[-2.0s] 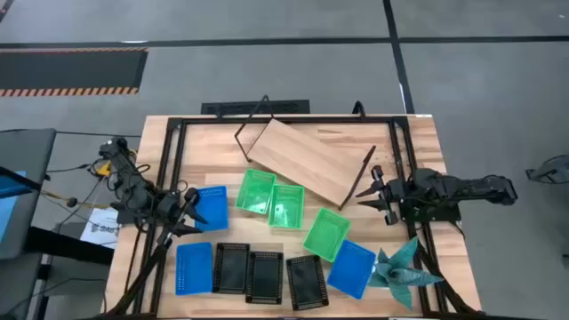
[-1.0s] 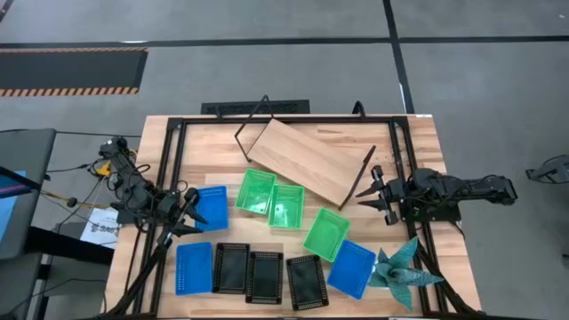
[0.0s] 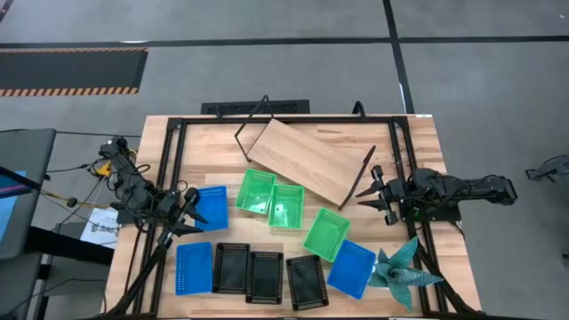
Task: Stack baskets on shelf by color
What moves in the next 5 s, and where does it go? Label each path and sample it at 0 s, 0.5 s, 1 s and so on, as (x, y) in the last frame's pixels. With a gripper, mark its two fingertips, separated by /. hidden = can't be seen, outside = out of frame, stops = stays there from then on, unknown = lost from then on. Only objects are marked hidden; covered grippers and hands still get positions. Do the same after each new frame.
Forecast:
robot's left gripper: (208, 225)/(204, 232) (209, 223)/(205, 230) (211, 209)/(208, 216) (209, 183)/(209, 188) (205, 178)/(205, 184) (210, 171)/(213, 179) (220, 175)/(224, 185) (214, 163)/(218, 172) (212, 182)/(214, 191) (209, 180)/(209, 186) (205, 184)/(205, 184)
robot's right gripper: (359, 204)/(357, 197) (358, 200)/(356, 193) (360, 202)/(358, 195) (374, 196)/(370, 192) (401, 188)/(396, 180) (382, 185)/(378, 172) (380, 187)/(376, 173) (380, 187)/(375, 174) (375, 191)/(371, 178) stops

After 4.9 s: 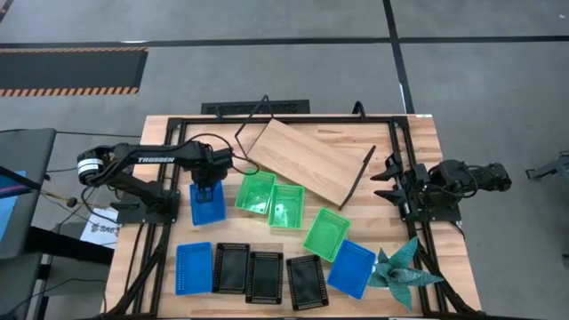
blue plastic basket: (208, 203) (219, 192) (255, 176) (287, 164) (300, 160) (304, 161) stops
robot's left gripper: (205, 185)/(205, 185) (217, 171)/(217, 171) (246, 148)/(246, 148) (295, 141)/(295, 141) (303, 138)/(303, 138) (310, 136)/(307, 144) (293, 117)/(296, 126) (277, 133)/(277, 133) (277, 136)/(277, 136) (281, 139)/(281, 139) (282, 142)/(282, 142)

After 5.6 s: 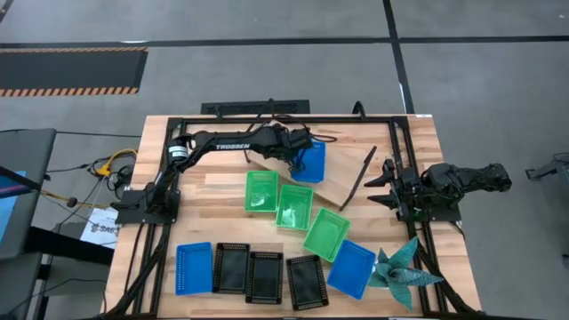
blue plastic basket: (309, 162) (322, 165) (329, 167) (334, 169) stops
blue plastic basket: (194, 268) (194, 268) (194, 268) (194, 268) (194, 268) (194, 268) (194, 268) (194, 268) (193, 267) (203, 257) (227, 236)
robot's left gripper: (292, 151)/(292, 151) (304, 160)/(304, 160) (314, 158)/(314, 158) (319, 160)/(319, 160) (287, 185)/(287, 187) (255, 209)/(253, 228) (213, 222)/(214, 241) (199, 232)/(199, 250) (192, 237)/(192, 250) (189, 246)/(189, 247) (193, 238)/(193, 238)

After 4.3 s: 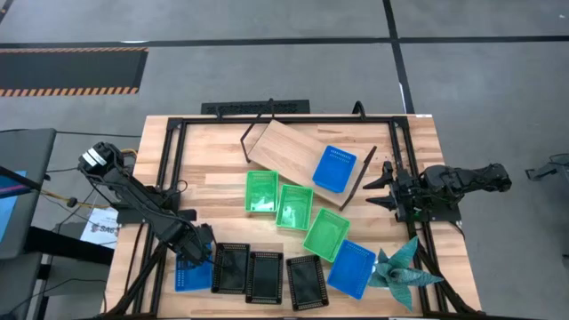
blue plastic basket: (193, 265) (217, 244) (241, 223) (274, 188) (297, 168) (302, 166) (309, 166) (318, 165) (321, 165) (323, 164) (326, 161)
robot's left gripper: (191, 244)/(191, 245) (187, 245)/(187, 245) (218, 213)/(218, 213) (270, 160)/(270, 160) (294, 140)/(294, 140) (298, 142)/(298, 142) (298, 142)/(298, 142) (312, 146)/(312, 146) (321, 139)/(321, 139) (321, 138)/(320, 142) (326, 134)/(324, 143)
robot's right gripper: (366, 200)/(363, 188) (366, 200)/(363, 188) (366, 200)/(363, 188) (366, 200)/(363, 188) (362, 183)/(364, 173) (363, 180)/(365, 174) (365, 171)/(365, 171) stops

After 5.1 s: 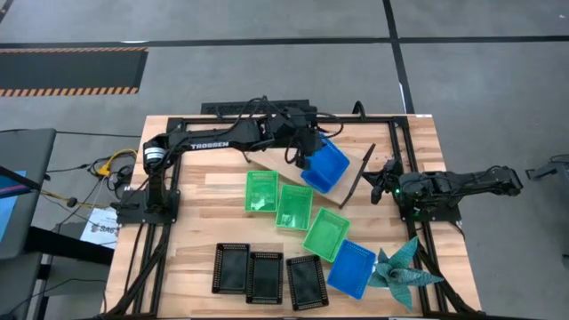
robot's left gripper: (328, 133)/(327, 143) (314, 156)/(310, 165) (319, 162)/(313, 170) (317, 160)/(311, 167) (315, 161)/(313, 164) (313, 157)/(313, 158) (316, 163)/(316, 163) (307, 163)/(307, 163) (308, 164)/(308, 164) (310, 161)/(310, 161) (304, 163)/(304, 163)

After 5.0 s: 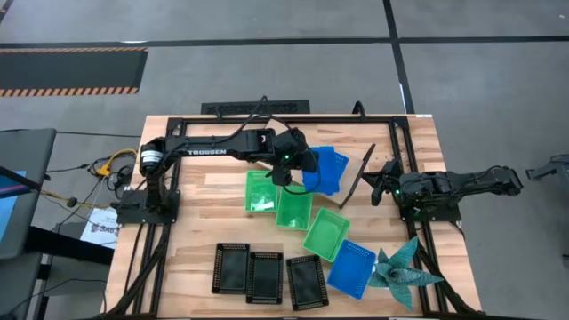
robot's left gripper: (304, 163)/(304, 163) (306, 165)/(305, 165) (307, 166)/(306, 166) (312, 164)/(305, 163) (319, 166)/(310, 170) (321, 224)/(313, 237) (344, 266)/(336, 277) (356, 285)/(348, 296) (348, 283)/(342, 294) (342, 281)/(337, 291) (339, 286)/(338, 287)
robot's right gripper: (362, 176)/(363, 174) (361, 176)/(363, 175) (361, 177)/(362, 176) (361, 178)/(362, 177) (359, 182)/(360, 181) (359, 185)/(360, 183) (359, 190)/(359, 188) (359, 194)/(359, 192) stops

